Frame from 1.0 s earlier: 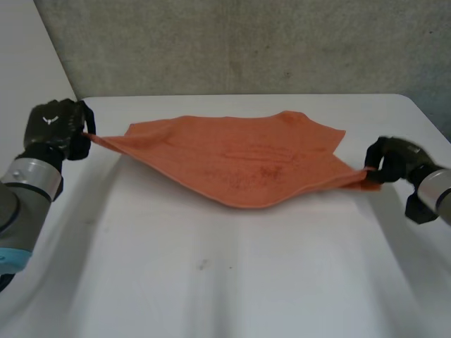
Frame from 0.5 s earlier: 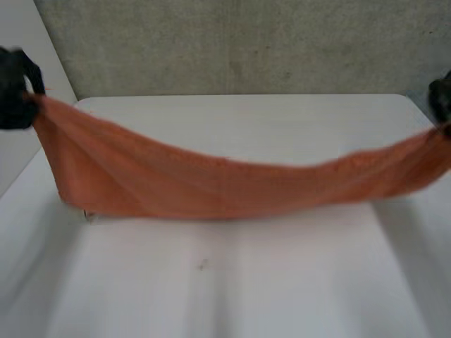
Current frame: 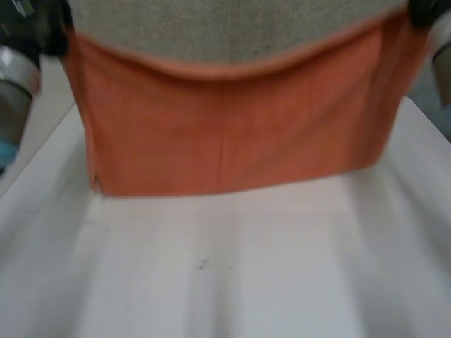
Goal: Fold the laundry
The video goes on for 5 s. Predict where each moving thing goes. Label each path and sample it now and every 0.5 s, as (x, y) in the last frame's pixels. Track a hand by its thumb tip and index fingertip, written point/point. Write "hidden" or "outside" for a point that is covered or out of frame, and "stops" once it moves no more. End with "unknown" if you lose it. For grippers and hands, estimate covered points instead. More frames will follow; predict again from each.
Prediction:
orange towel: (237, 119) (239, 141) (243, 162) (255, 183) (255, 173) (258, 176) (259, 177) (300, 180) (265, 182) (250, 184) (250, 183)
left hand: (66, 41)/(72, 30) (89, 114)/(94, 107) (74, 170)/(79, 165) (81, 170)/(87, 164) (113, 141)/(119, 135) (129, 136)/(134, 78) (124, 173)/(128, 99) (121, 187)/(125, 113) (122, 187)/(126, 113) (150, 179)/(159, 104) (191, 189)/(207, 121)
right hand: (416, 21)/(412, 9) (394, 108)/(390, 99) (427, 171)/(422, 163) (423, 176)/(417, 169) (389, 150)/(383, 143) (387, 134)/(388, 82) (398, 195)/(390, 152) outside (232, 173)/(213, 148) (243, 183)/(223, 130) (309, 199)/(298, 170)

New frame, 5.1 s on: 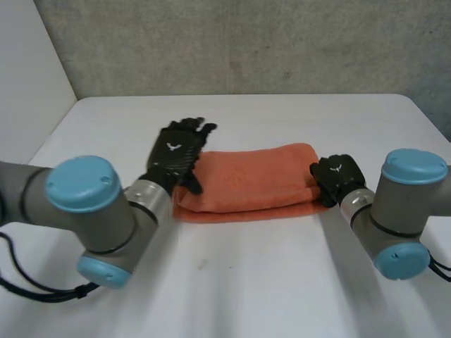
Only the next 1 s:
orange towel: (250, 183) (218, 185) (218, 184)
left hand: (200, 192)/(216, 126) (148, 180)/(156, 108) (200, 178)/(212, 113)
right hand: (325, 202)/(316, 182) (196, 215)/(172, 191) (242, 189)/(232, 135)

